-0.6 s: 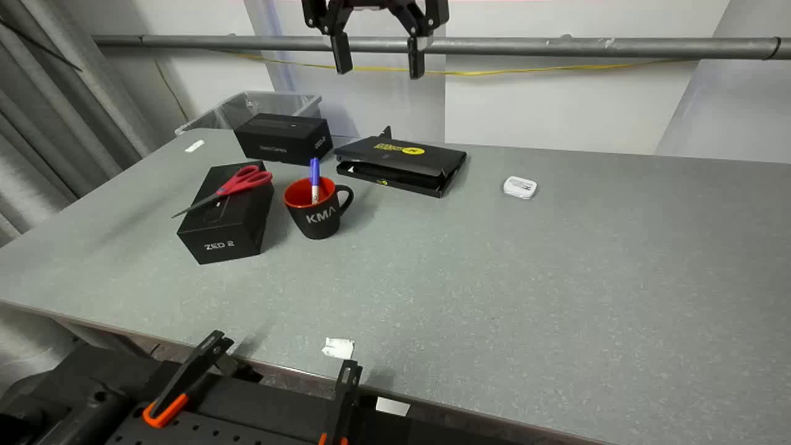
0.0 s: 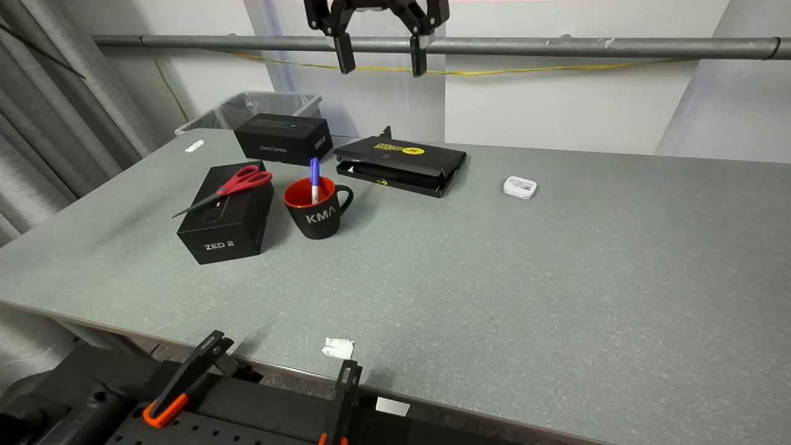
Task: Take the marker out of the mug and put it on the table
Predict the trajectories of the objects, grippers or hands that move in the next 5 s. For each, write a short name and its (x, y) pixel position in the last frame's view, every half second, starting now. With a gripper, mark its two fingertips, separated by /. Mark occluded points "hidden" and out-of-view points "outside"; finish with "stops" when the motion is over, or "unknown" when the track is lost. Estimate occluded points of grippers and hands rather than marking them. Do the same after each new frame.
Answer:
white marker with blue cap: (315, 193) (315, 193) (315, 193) (315, 193) (315, 193) (315, 193) (315, 193) (314, 192) (313, 192) (331, 205) (353, 221)
black two-finger gripper: (347, 72)/(418, 75) (328, 92)/(395, 95) (309, 113)/(371, 114) (290, 134)/(349, 134) (283, 153)/(338, 153) (282, 161)/(335, 159) (286, 164)/(332, 162) (297, 163)/(327, 161) (308, 162)/(321, 161) (329, 175)/(341, 174) (353, 191)/(365, 190)

